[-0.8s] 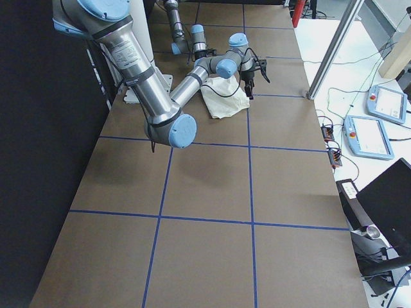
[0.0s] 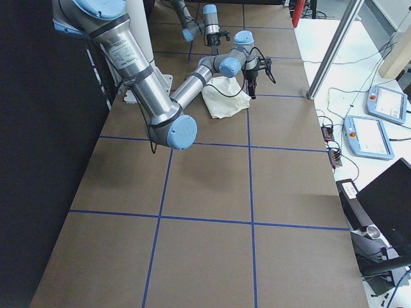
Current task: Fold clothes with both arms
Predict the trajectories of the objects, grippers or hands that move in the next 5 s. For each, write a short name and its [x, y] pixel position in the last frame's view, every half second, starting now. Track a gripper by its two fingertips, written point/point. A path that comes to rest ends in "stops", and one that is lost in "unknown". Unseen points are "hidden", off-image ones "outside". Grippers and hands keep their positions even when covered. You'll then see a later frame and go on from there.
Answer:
robot's left gripper: [217, 68]/[216, 66] [235, 47]/[232, 49] [253, 13]/[246, 20] outside outside outside stops
robot's right gripper: [254, 87]/[254, 99] [258, 104]/[259, 117] [261, 140]/[269, 155] [241, 183]/[247, 205] [217, 206]/[218, 229] [220, 203]/[220, 227] [220, 203]/[220, 226] [220, 203]/[220, 226] [220, 202]/[221, 226] stops

